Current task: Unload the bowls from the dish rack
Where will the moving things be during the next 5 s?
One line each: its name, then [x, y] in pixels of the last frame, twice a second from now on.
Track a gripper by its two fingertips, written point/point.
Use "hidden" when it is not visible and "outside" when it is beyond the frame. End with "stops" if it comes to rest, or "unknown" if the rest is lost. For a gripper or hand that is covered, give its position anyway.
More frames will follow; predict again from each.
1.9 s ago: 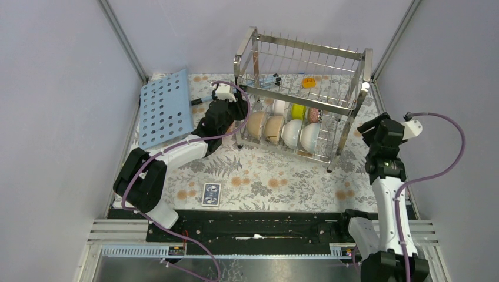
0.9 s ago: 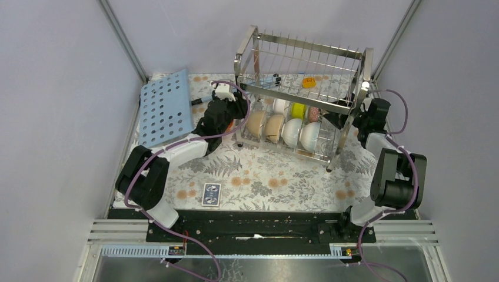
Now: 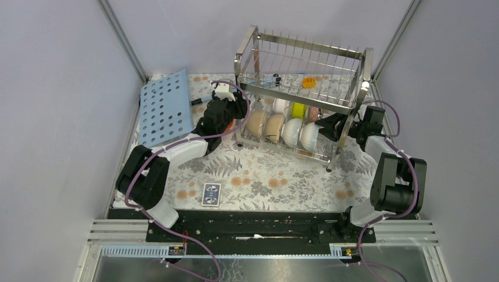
white bowl: [310, 137] [310, 137] [310, 137] [310, 138] [312, 138] [313, 139] [314, 136] [316, 134] [317, 131] [338, 132] [360, 133]
robot's right gripper: [316, 122]/[318, 129] [312, 124]/[313, 127] [312, 126]/[312, 126] [315, 128]/[315, 128] [318, 128]/[318, 128] [318, 129]/[318, 129] [313, 126]/[313, 126] [317, 120]/[317, 120] [322, 120]/[322, 120] [334, 116]/[334, 116] [352, 120]/[352, 120]

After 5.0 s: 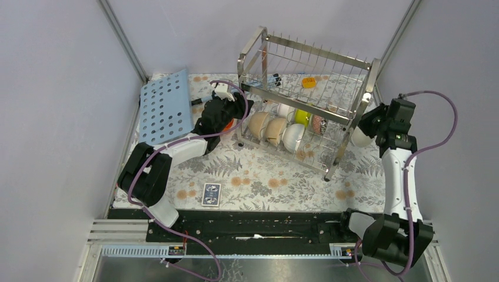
white bowl: [362, 133] [378, 136] [398, 112] [351, 81] [293, 82] [240, 148] [255, 190] [268, 203] [263, 209] stops
robot's left gripper: [246, 100]/[252, 101] [240, 104]/[249, 103] [228, 112]/[246, 107] [205, 118]/[223, 109] [190, 131]/[209, 120] [181, 137]/[201, 126] [193, 143]/[211, 138] [215, 172]/[231, 176] [238, 191]/[254, 201] [245, 196]/[252, 200] [250, 200]/[251, 201]
robot's right gripper: [354, 119]/[354, 119] [376, 120]/[376, 120] [398, 90]/[398, 90] [370, 35]/[370, 35] [276, 80]/[276, 80] [225, 171]/[225, 171] [258, 210]/[258, 210] [268, 220]/[268, 220] [266, 226]/[266, 226] stops

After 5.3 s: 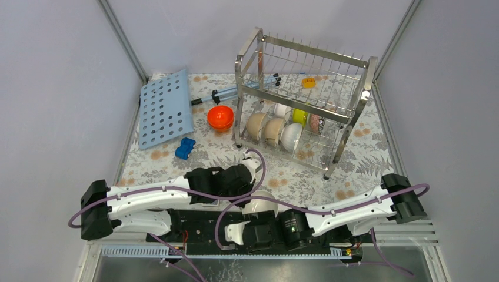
white bowl: [260, 206] [243, 182] [219, 162] [208, 160] stops
robot's left gripper: [249, 199]/[250, 200] [231, 180]/[232, 180] [203, 169]/[204, 168] [196, 168]/[197, 168] [196, 170]/[197, 169] [195, 172]/[208, 157] [203, 162]/[219, 150] [215, 150]/[231, 143] [220, 139]/[236, 135] [223, 138]/[239, 135] [225, 142]/[240, 139]
robot's right gripper: [262, 235]/[260, 217] [250, 228]/[263, 202] [250, 207]/[273, 193] [255, 214]/[277, 201] [249, 219]/[270, 205] [250, 218]/[271, 204] [264, 164]/[286, 162] [280, 144]/[298, 147] [290, 137]/[303, 141] [291, 135]/[299, 137] [289, 139]/[293, 141]

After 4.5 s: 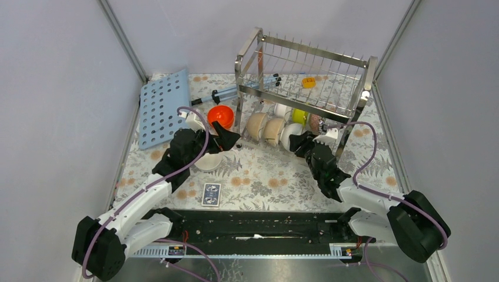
white bowl: [292, 137] [292, 137] [292, 138] [294, 139] [295, 140] [296, 141] [296, 142] [297, 144] [300, 151] [293, 160] [276, 169]
robot's left gripper: [223, 137]/[239, 134] [225, 141]/[240, 139] [225, 142]/[240, 140] [225, 142]/[240, 140] [225, 142]/[239, 140] [225, 144]/[239, 141] [224, 143]/[239, 141] [223, 143]/[238, 141] [220, 148]/[235, 146] [214, 156]/[230, 152] [209, 154]/[227, 150]
robot's right gripper: [291, 135]/[300, 137] [289, 139]/[294, 141] [290, 137]/[293, 138] [293, 137]/[295, 137] [297, 136]/[298, 137] [297, 134]/[297, 134] [296, 135]/[296, 135] [295, 138]/[296, 138] [297, 151]/[298, 151] [292, 160]/[293, 160] [257, 173]/[257, 172]

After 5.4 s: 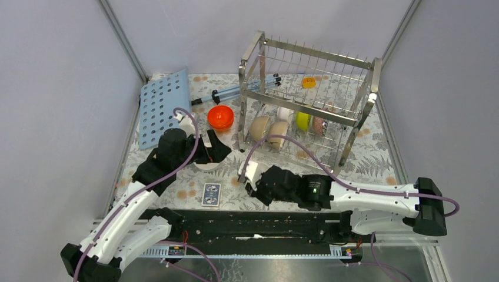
white bowl: [265, 178] [272, 186] [273, 188] [273, 189] [272, 189] [267, 187] [252, 176] [239, 173] [236, 173] [240, 176] [243, 179]
robot's left gripper: [212, 150]/[231, 149] [239, 173]/[255, 183] [247, 175]/[261, 185] [256, 177]/[264, 184] [261, 184]/[261, 184] [257, 182]/[257, 182] [239, 176]/[239, 176] [225, 176]/[225, 176] [226, 176]/[226, 176] [228, 176]/[228, 176] [226, 173]/[234, 172]
robot's right gripper: [249, 191]/[249, 190] [265, 203]/[265, 202] [266, 205]/[266, 204] [266, 207]/[266, 206] [263, 207]/[263, 206] [257, 216]/[265, 191] [254, 182]/[275, 174] [257, 163]/[271, 161] [252, 170]/[261, 168] [258, 168]/[258, 168] [260, 173]/[260, 173]

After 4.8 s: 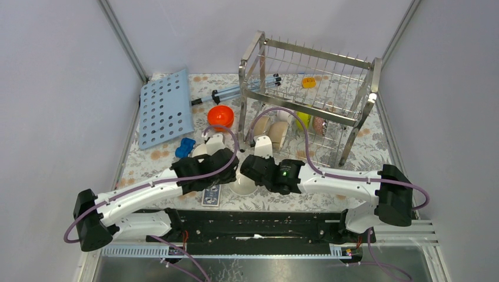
white bowl: [242, 178] [244, 179] [244, 179] [234, 167] [224, 154] [210, 149] [205, 153] stops
robot's left gripper: [226, 174]/[234, 173] [227, 175]/[233, 174] [231, 178]/[231, 178] [228, 178]/[228, 178] [214, 159]/[214, 159] [196, 153]/[196, 153] [192, 160]/[192, 160] [195, 160]/[195, 160] [192, 161]/[200, 156] [198, 152]/[207, 148] [221, 152]/[227, 150]
robot's right gripper: [260, 172]/[260, 172] [261, 172]/[261, 172] [261, 172]/[261, 172] [247, 173]/[266, 167] [256, 172]/[277, 163] [263, 196]/[281, 185] [262, 205]/[279, 197] [261, 204]/[277, 196] [262, 205]/[278, 197] [266, 200]/[283, 193] [275, 190]/[293, 184]

